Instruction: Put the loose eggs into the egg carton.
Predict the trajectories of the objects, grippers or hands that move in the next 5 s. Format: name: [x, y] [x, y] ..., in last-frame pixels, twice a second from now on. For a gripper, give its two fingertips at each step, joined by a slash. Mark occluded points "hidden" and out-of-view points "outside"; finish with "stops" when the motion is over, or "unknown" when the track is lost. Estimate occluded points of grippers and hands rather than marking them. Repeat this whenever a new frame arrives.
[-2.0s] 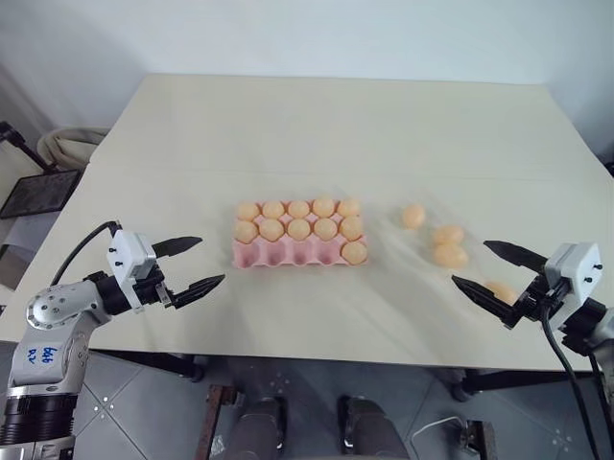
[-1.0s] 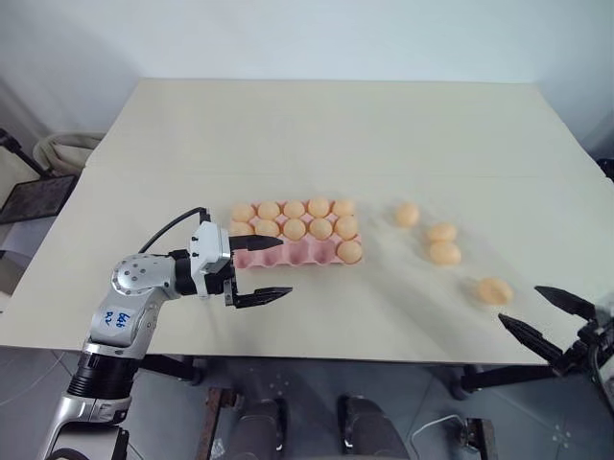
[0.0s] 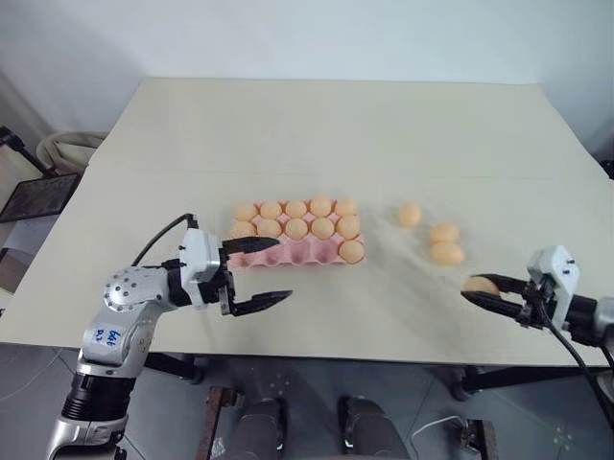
light brown egg: [481, 289] [336, 234] [320, 240] [325, 251] [316, 249] [315, 250] [314, 250] [314, 251] [315, 251] [317, 251] [312, 249]
light brown egg: [447, 253] hidden hidden [447, 254] [437, 251] [406, 244] [356, 236] [303, 232] [295, 242] [286, 252] [282, 250]
light brown egg: [444, 234] [436, 230] hidden [445, 235] [433, 232] hidden hidden hidden hidden [410, 246] [397, 240]
light brown egg: [410, 215] hidden [404, 213] [412, 216] [399, 213] hidden hidden hidden hidden [366, 213] [359, 211]
left gripper: [281, 241]/[294, 291] [233, 238]/[255, 279] [238, 233]/[261, 275] [276, 229]/[293, 274] [278, 227]/[293, 272] [253, 232]/[272, 273] [223, 238]/[247, 276] [195, 243]/[224, 278] [212, 237]/[238, 274] [228, 231]/[252, 270] [257, 228]/[275, 270]
right gripper: [470, 276]/[460, 292] [330, 219]/[318, 240] [330, 223]/[317, 245] [419, 228]/[393, 255] [473, 244]/[440, 266] [431, 230]/[403, 250] [364, 221]/[345, 241] [297, 218]/[286, 237] [338, 222]/[322, 247] [379, 226]/[358, 257] [464, 260]/[433, 280]

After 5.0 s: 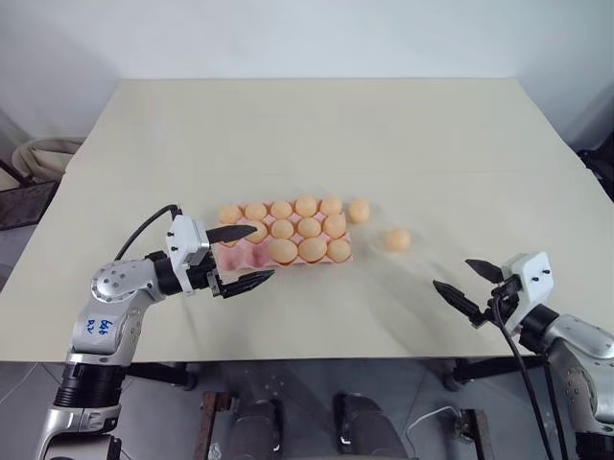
light brown egg: [282, 250] [282, 250] [283, 251] [280, 251] [280, 253] [278, 253] [280, 252] [279, 251] [278, 252] [276, 252] [270, 253]
light brown egg: [397, 240] [389, 239] [384, 236] [338, 220] [268, 229] [250, 252] [253, 256] [251, 255] [250, 255] [249, 256] [243, 258]
light brown egg: [359, 211] [363, 211] [362, 211] [357, 211] [360, 211] [359, 211] [361, 211] [359, 211] [358, 211] [357, 211] [342, 190]
left gripper: [257, 228]/[275, 270] [247, 231]/[266, 272] [238, 235]/[260, 275] [209, 242]/[235, 279] [177, 250]/[210, 281] [175, 243]/[211, 274] [203, 232]/[233, 267] [233, 225]/[257, 262] [216, 231]/[243, 267] [199, 238]/[229, 272] [176, 242]/[210, 273]
right gripper: [464, 260]/[433, 280] [424, 225]/[395, 245] [397, 227]/[375, 243] [341, 213]/[320, 233] [269, 220]/[255, 245] [242, 215]/[227, 254] [329, 216]/[307, 252] [443, 232]/[412, 254] [403, 217]/[377, 238] [364, 201]/[342, 221] [347, 187]/[333, 201]

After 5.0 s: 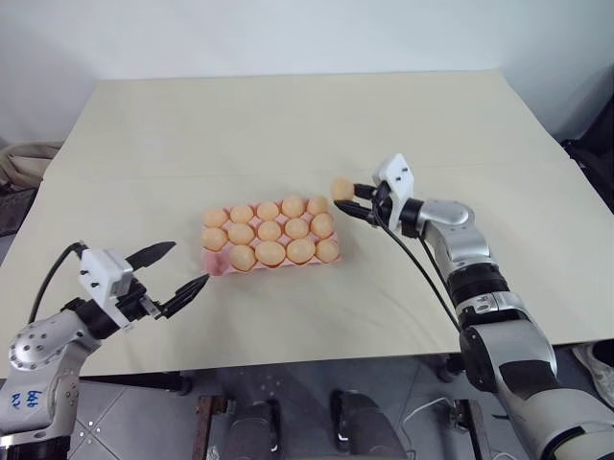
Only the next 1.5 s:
light brown egg: [342, 190] [220, 235] [208, 255] [214, 262]
left gripper: [176, 242]/[210, 273] [132, 261]/[174, 284] [131, 256]/[174, 280] [145, 247]/[185, 273]
right gripper: [347, 187]/[333, 201] [228, 223]/[215, 248] [209, 238]/[196, 271] [269, 214]/[256, 257]

